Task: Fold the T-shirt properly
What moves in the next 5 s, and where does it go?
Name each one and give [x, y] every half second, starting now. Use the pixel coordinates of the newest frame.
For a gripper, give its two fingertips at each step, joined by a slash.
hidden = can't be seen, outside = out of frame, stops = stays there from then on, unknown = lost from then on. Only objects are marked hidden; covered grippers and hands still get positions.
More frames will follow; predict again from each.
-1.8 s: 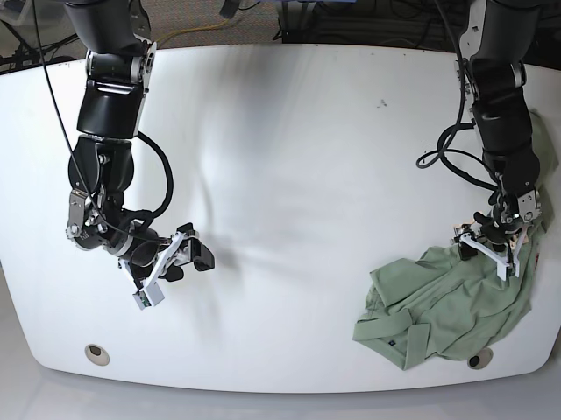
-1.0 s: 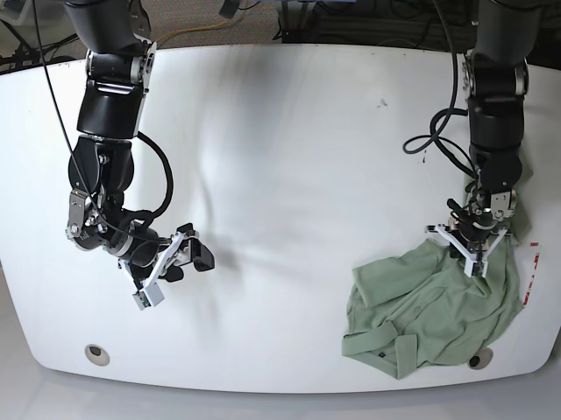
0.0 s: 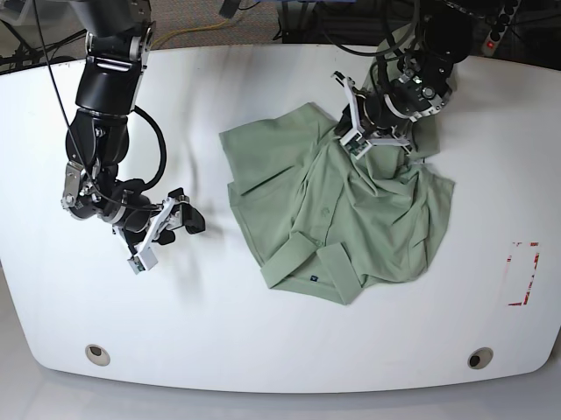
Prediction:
green polo shirt: [349, 194] [363, 194] [372, 194] [371, 194] [364, 194] [333, 193] [286, 191] [273, 190] [288, 190] [304, 191] [326, 188]
robot's left gripper: [343, 142]/[341, 141] [400, 187]/[373, 169] [451, 195]/[422, 183] [463, 193]/[434, 181] [463, 192]/[434, 181] [462, 193]/[433, 181] [429, 178]/[401, 164] [405, 171]/[373, 153] [375, 163]/[355, 150] [395, 170]/[393, 169] [447, 190]/[445, 189]
robot's right gripper: [198, 230]/[173, 237] [238, 214]/[214, 220] [275, 216]/[252, 218] [292, 216]/[268, 219] [273, 220]/[272, 221] [193, 217]/[192, 217] [149, 198]/[149, 198] [161, 194]/[160, 193] [160, 197]/[160, 197] [157, 223]/[132, 222] [182, 262]/[159, 257]

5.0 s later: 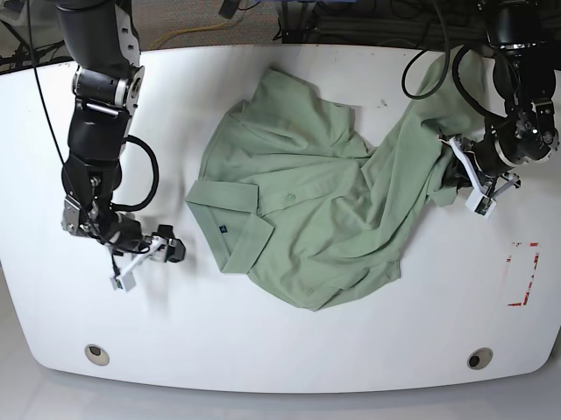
green polo shirt: [326, 188] [329, 188] [332, 188] [315, 180] [297, 171] [281, 170] stops
robot's left gripper: [447, 190]/[445, 189] [446, 185]/[444, 184] [448, 186]/[446, 185] [463, 197]/[460, 196] [494, 226]/[492, 225] [510, 232]/[485, 220] [474, 198]/[445, 189] [445, 202]/[422, 194] [439, 202]/[435, 200] [445, 209]/[441, 208] [446, 202]/[445, 202]
robot's right gripper: [182, 262]/[159, 257] [233, 246]/[212, 243] [229, 235]/[229, 235] [187, 215]/[187, 215] [147, 200]/[146, 200] [142, 200]/[128, 200] [153, 206]/[131, 205] [149, 231]/[126, 231] [171, 257]/[151, 254] [202, 241]/[185, 239] [197, 227]/[196, 227]

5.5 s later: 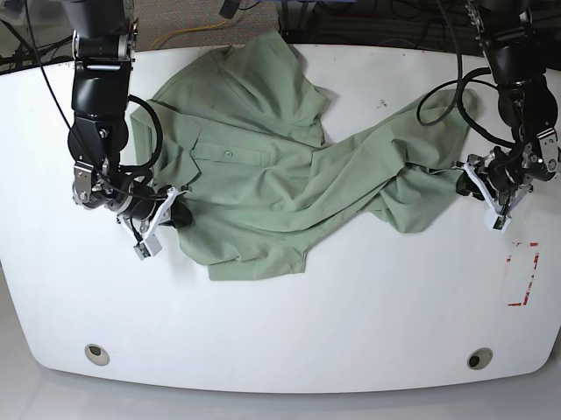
green polo shirt: [285, 163] [285, 163] [285, 163] [288, 169] [299, 223] [334, 321] [331, 357] [232, 272] [225, 268] [220, 265] [220, 265]
robot's left gripper: [472, 203]/[458, 199] [460, 213]/[433, 206] [432, 204]/[426, 202] [454, 225]/[454, 224] [485, 289]/[484, 289] [553, 374]/[552, 374] outside outside [497, 238]/[476, 228] [477, 210]/[455, 201] [477, 208]/[455, 198]
robot's right gripper: [187, 224]/[187, 224] [190, 222]/[189, 222] [189, 223]/[188, 223] [187, 248]/[186, 248] [155, 308]/[154, 308] [105, 409]/[104, 409] outside [105, 307]/[104, 307] [125, 226]/[124, 227] [147, 169]/[116, 182] [163, 220]/[125, 240]

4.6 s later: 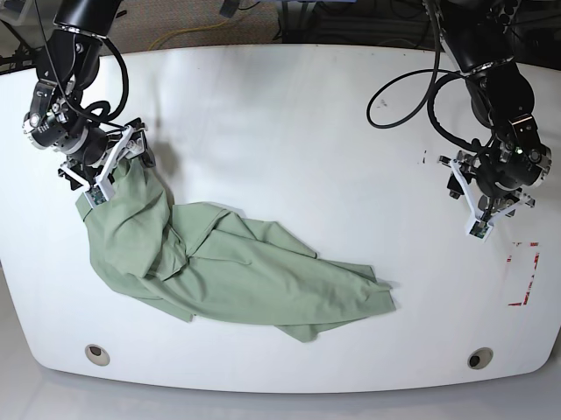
green polo shirt: [220, 265] [220, 265] [220, 265] [226, 254] [246, 222] [265, 190] [268, 181] stops
robot's left gripper: [477, 211]/[454, 201] [477, 208]/[455, 198] [477, 208]/[454, 198] [477, 208]/[455, 198] [486, 211]/[463, 201] [482, 218]/[460, 210] [486, 241]/[451, 233] [467, 223]/[435, 213] [450, 216]/[449, 216] [455, 213]/[454, 213] [455, 199]/[454, 199]
robot's right gripper: [149, 169]/[114, 183] [175, 225]/[138, 246] [226, 238]/[197, 258] [236, 235]/[213, 251] [264, 205]/[262, 207] [291, 145]/[289, 147] [301, 119]/[287, 145] [293, 131]/[277, 157] [182, 220]/[158, 230] [163, 259]/[144, 261] [176, 241]/[157, 243]

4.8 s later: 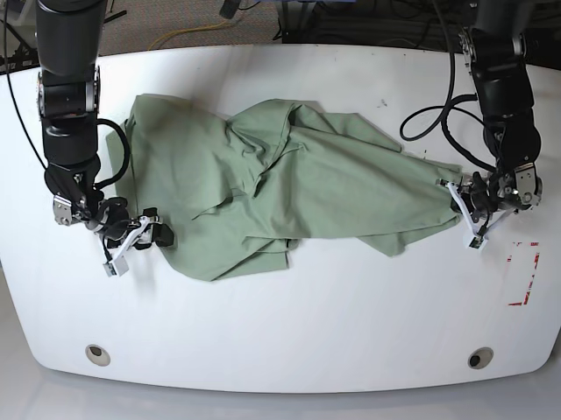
green polo shirt: [268, 181] [277, 177] [287, 197] [299, 252] [311, 307] [311, 359] [283, 355] [313, 277] [323, 235] [333, 193] [337, 174]
robot's left gripper: [456, 207]/[455, 207] [458, 192]/[457, 191] [474, 187]/[473, 186] [479, 250]/[478, 249] [515, 332]/[514, 331] outside outside [543, 272]/[541, 271] [525, 188]/[524, 188] [533, 149]/[532, 149] [542, 136]/[516, 122]
robot's right gripper: [170, 244]/[151, 245] [194, 235]/[175, 239] [191, 225]/[190, 226] [155, 283]/[154, 283] [117, 383]/[116, 384] outside [88, 415]/[87, 415] [129, 283]/[128, 284] [172, 175]/[171, 175] [183, 115]/[178, 118] [203, 111]/[176, 130]

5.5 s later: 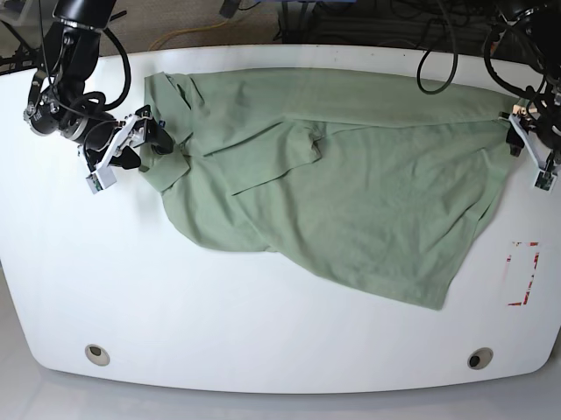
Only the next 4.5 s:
green polo shirt: [336, 172] [336, 172] [336, 172] [337, 172] [336, 171] [336, 170] [336, 167] [335, 153] stops
robot's left gripper: [545, 173]/[517, 162] [522, 218]/[494, 207] [517, 211]/[489, 201] [515, 216]/[487, 205] [516, 241]/[484, 239] [477, 243]/[442, 245] [485, 215]/[461, 215] [499, 194]/[468, 189] [499, 222]/[466, 222] [478, 219]/[447, 216]
robot's right gripper: [167, 157]/[139, 168] [146, 220]/[118, 222] [174, 215]/[150, 212] [181, 199]/[173, 199] [168, 201]/[167, 201] [179, 198]/[179, 198] stops

